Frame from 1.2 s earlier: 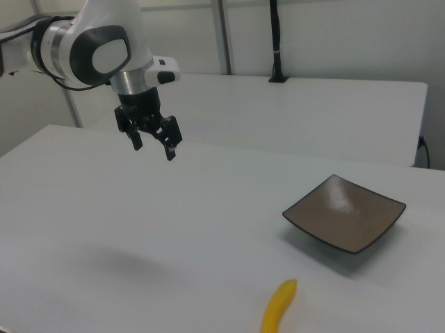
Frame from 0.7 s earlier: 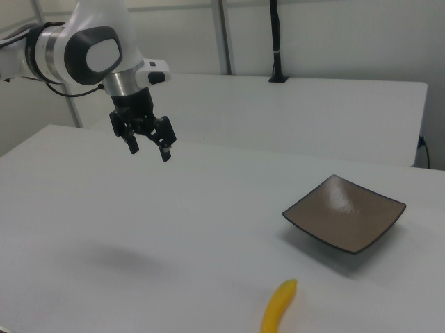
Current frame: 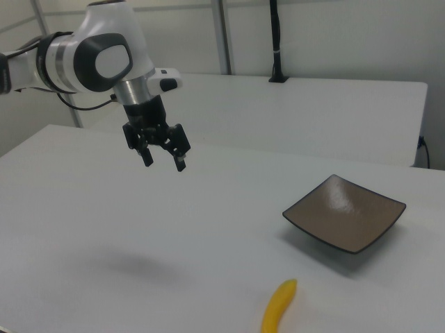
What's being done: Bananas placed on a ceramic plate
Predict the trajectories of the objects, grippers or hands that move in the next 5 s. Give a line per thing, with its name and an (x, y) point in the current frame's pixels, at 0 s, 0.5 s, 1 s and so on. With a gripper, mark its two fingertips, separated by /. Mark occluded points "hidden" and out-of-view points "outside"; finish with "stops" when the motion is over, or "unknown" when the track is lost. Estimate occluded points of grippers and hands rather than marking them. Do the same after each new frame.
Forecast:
yellow banana: (273, 318) (273, 318) (273, 318) (273, 318) (273, 318) (273, 318) (275, 301) (276, 280) (280, 222) (302, 186) (320, 176)
gripper: (181, 170)/(152, 165) (222, 202)/(189, 195) (264, 252)/(231, 238) (284, 289)/(248, 274) (290, 314)/(253, 297) (293, 327)/(257, 311) (283, 327)/(271, 322) (284, 282)/(272, 276) (288, 221)/(277, 215) (310, 173)/(300, 167) (328, 169)/(305, 153)

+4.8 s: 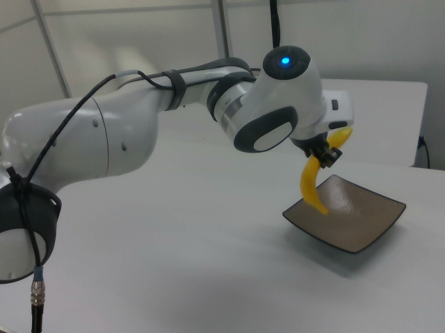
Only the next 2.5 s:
yellow banana: (315, 169) (326, 185) (338, 201) (349, 218) stops
gripper: (325, 167)/(311, 157) (328, 169)/(299, 148) (327, 169)/(297, 149) (275, 171)/(242, 158) (213, 162)/(182, 153) (166, 165)/(135, 159)

